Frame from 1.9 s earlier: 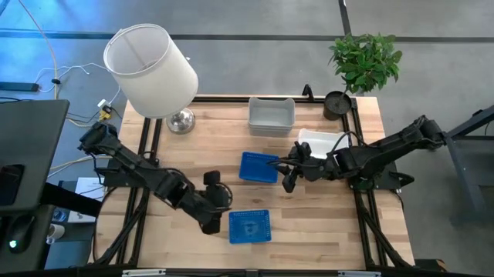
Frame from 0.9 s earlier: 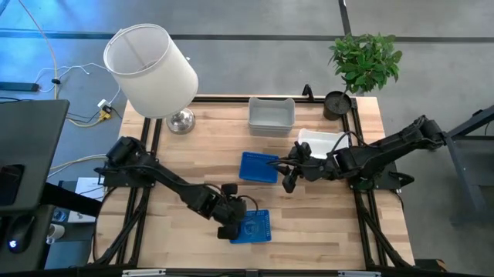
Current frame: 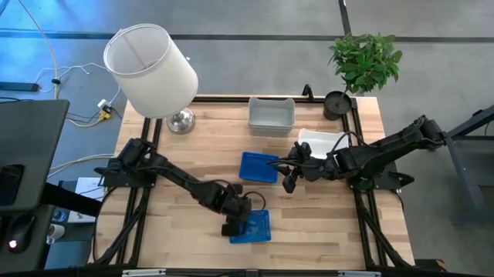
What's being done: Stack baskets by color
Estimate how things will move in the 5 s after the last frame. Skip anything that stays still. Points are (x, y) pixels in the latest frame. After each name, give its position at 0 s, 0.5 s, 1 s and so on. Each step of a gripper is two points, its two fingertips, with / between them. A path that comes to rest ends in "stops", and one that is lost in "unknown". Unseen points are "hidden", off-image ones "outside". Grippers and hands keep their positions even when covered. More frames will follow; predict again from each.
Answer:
blue plastic basket: (250, 226) (249, 219) (252, 191) (255, 164) (257, 162) (258, 165) (259, 168) stops
robot's left gripper: (242, 211)/(242, 217) (245, 205)/(245, 205) (249, 174)/(249, 174) (252, 143)/(252, 143) (254, 149)/(254, 149) (256, 153)/(256, 153) (255, 155)/(255, 155) (255, 156)/(255, 157) (255, 147)/(255, 153) (241, 151)/(240, 158) (223, 167)/(222, 174)
robot's right gripper: (274, 167)/(277, 161) (274, 164)/(278, 159) (282, 151)/(286, 145) (288, 144)/(292, 138) (288, 145)/(292, 139) (288, 146)/(292, 140) (288, 147)/(292, 141) (288, 148)/(292, 142) (291, 150)/(295, 144) (289, 156)/(292, 150) (280, 177)/(282, 170)

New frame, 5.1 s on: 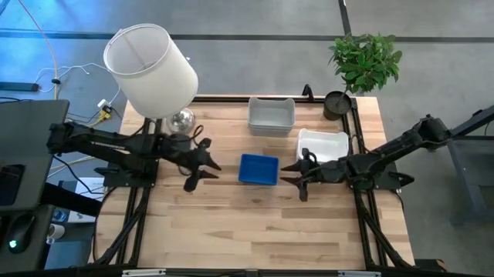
robot's left gripper: (221, 170)/(220, 176) (207, 172)/(205, 178) (197, 173)/(195, 179) stops
robot's right gripper: (279, 178)/(280, 170) (287, 163)/(287, 155) (296, 157)/(297, 151) (305, 158)/(305, 152) (309, 158)/(310, 151) stops

